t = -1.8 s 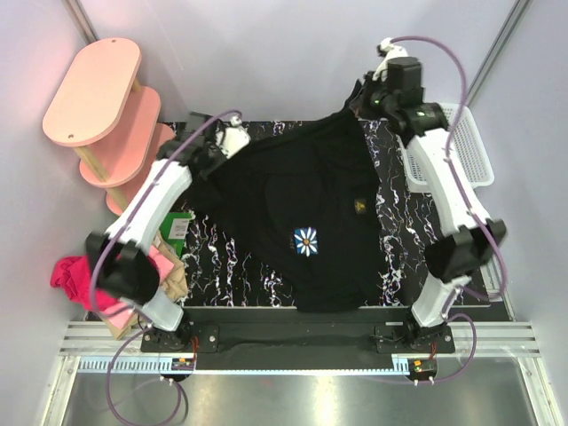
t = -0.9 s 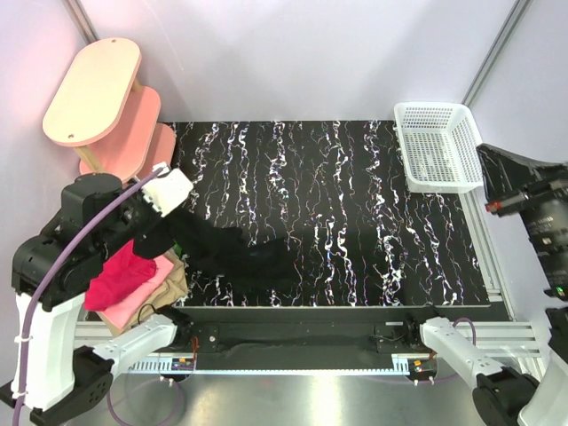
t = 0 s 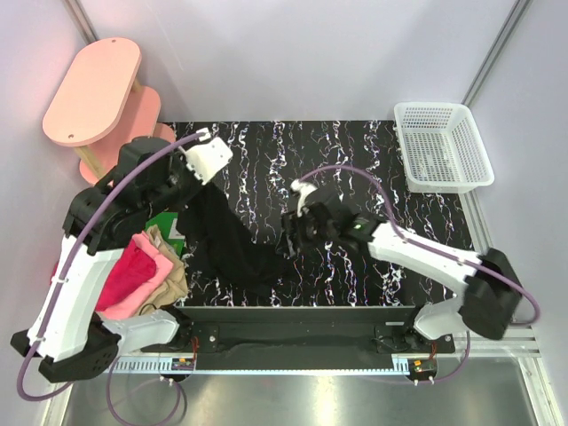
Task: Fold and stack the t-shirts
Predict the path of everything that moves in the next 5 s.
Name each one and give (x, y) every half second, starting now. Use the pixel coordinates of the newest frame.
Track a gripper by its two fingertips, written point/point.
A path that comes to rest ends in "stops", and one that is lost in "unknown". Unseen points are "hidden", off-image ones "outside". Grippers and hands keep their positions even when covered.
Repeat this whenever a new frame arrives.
black t-shirt with daisy print: (226, 244) (224, 244) (224, 244) (226, 242) (247, 245) (274, 250) (306, 247) (304, 219) (296, 211) stops
left gripper: (190, 197)/(193, 195) (194, 202)/(197, 200) (195, 205)/(198, 203) (188, 207)/(192, 205) (176, 219)/(180, 217) (180, 231)/(183, 230) (218, 222)/(222, 221) (235, 181)/(240, 179) (222, 182)/(249, 170) (223, 209)/(255, 193) (243, 243)/(278, 232)
right gripper: (279, 248)/(292, 257) (248, 286)/(266, 298) (231, 292)/(245, 301) (245, 261)/(248, 264) (301, 244)/(303, 248) (347, 228)/(349, 232) (370, 190)/(372, 193) (363, 161)/(365, 165) (359, 119)/(353, 150) (346, 148)/(339, 180) (341, 164)/(335, 194)

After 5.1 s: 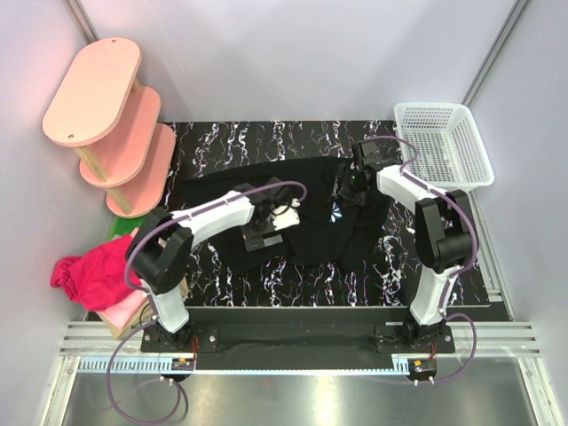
black t-shirt with daisy print: (296, 211) (296, 211) (301, 211) (317, 210) (321, 212) (321, 213) (321, 213) (313, 229) (309, 238) stops
left gripper: (248, 249)/(282, 240) (246, 258)/(280, 249) (233, 271)/(267, 263) (219, 284)/(253, 279) (228, 247)/(264, 235) (253, 243)/(285, 228) (257, 251)/(287, 236) (232, 266)/(264, 257) (211, 238)/(244, 224) (209, 236)/(238, 220) (211, 231)/(219, 226)
right gripper: (341, 166)/(335, 196) (333, 171)/(327, 194) (349, 160)/(350, 166) (367, 139)/(369, 141) (367, 155)/(370, 157) (364, 159)/(367, 162) (365, 158)/(367, 161) (369, 160)/(371, 162) stops

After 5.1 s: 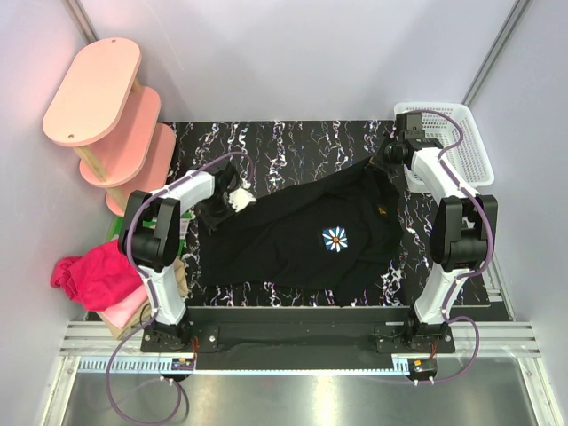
black t-shirt with daisy print: (309, 238) (309, 233) (307, 226) (307, 224) (307, 224) (307, 224) (307, 224) (307, 224) (307, 224) (307, 224) (305, 218)
left gripper: (212, 229)/(216, 227) (208, 201)/(211, 199) (208, 183)/(211, 181) (215, 193)/(240, 179) (221, 208)/(248, 193) (224, 205)/(250, 190) (222, 202)/(248, 188) (219, 199)/(230, 193) (218, 195)/(222, 194) (217, 187)/(220, 185) (208, 164)/(212, 162)
right gripper: (371, 161)/(374, 163) (371, 154)/(374, 156) (369, 145)/(372, 148) (367, 145)/(370, 147) (367, 147)/(369, 150) (367, 149)/(369, 151) (367, 150)/(369, 153) (367, 151)/(369, 154) (367, 151)/(369, 154) (367, 151)/(369, 154) (369, 141)/(372, 144)

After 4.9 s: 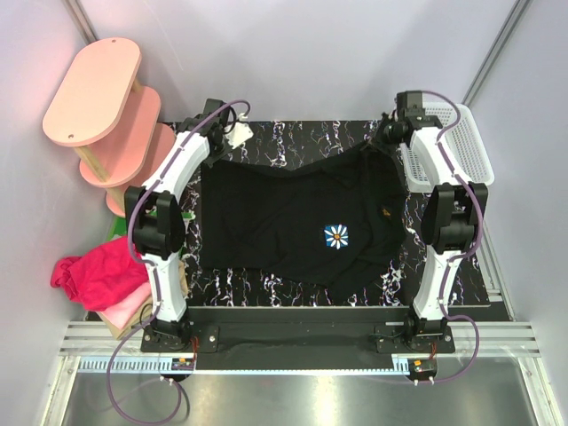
black t-shirt with daisy print: (305, 219) (305, 214) (305, 215) (307, 224) (307, 227) (307, 227) (307, 227) (304, 227) (295, 227) stops
left gripper: (209, 164)/(212, 162) (208, 163)/(211, 161) (203, 170)/(206, 168) (201, 199)/(205, 197) (203, 208)/(206, 206) (213, 206)/(225, 199) (227, 202)/(249, 189) (235, 203)/(263, 187) (232, 212)/(260, 196) (230, 214)/(257, 198) (217, 212)/(244, 195)
right gripper: (369, 142)/(372, 145) (370, 137)/(372, 140) (372, 146)/(375, 148) (373, 169)/(376, 172) (374, 183)/(377, 186) (369, 179)/(379, 183) (362, 169)/(380, 177) (358, 170)/(382, 179) (360, 184)/(382, 191) (364, 181)/(386, 189) (372, 185)/(394, 193)

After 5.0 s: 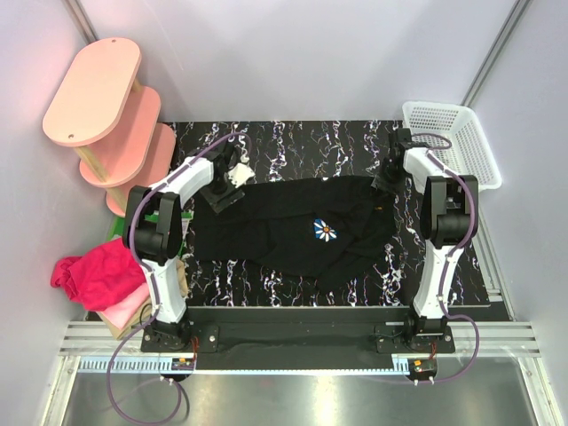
black t-shirt with daisy print: (296, 227) (296, 224) (296, 221) (300, 207) (300, 206) (300, 206) (300, 206) (300, 206) (302, 213) (302, 217) (301, 211)
left gripper: (217, 212)/(244, 195) (221, 206)/(248, 190) (226, 199)/(252, 184) (228, 184)/(250, 165) (217, 213)/(241, 194) (206, 244)/(231, 224) (210, 242)/(234, 220) (210, 239)/(234, 217) (209, 238)/(234, 216) (217, 243)/(244, 220) (227, 250)/(257, 228)
right gripper: (373, 185)/(395, 193) (361, 182)/(385, 189) (350, 179)/(375, 184) (354, 150)/(377, 157) (344, 207)/(373, 209) (330, 267)/(366, 265) (304, 259)/(341, 253) (308, 258)/(335, 253) (318, 264)/(341, 261) (320, 251)/(340, 247) (326, 193)/(338, 191)

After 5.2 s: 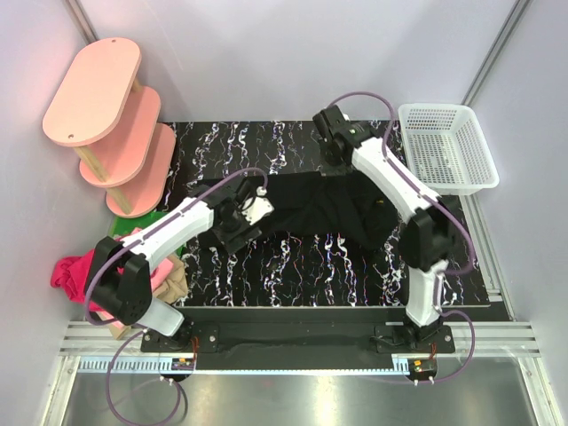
left gripper: (230, 252)/(261, 232) (259, 244)/(292, 229) (242, 233)/(271, 218) (229, 224)/(256, 209) (220, 220)/(246, 205) (213, 221)/(239, 207) (209, 225)/(237, 208) (210, 220)/(237, 204) (211, 215)/(215, 213) (204, 224)/(207, 222) (196, 233)/(200, 232)
right gripper: (330, 163)/(337, 162) (330, 160)/(335, 160) (329, 161)/(341, 161) (326, 165)/(346, 164) (325, 167)/(351, 165) (326, 166)/(352, 164) (327, 165)/(353, 163) (327, 165)/(353, 163) (327, 165)/(353, 163) (337, 179)/(353, 192) (348, 194)/(352, 221)

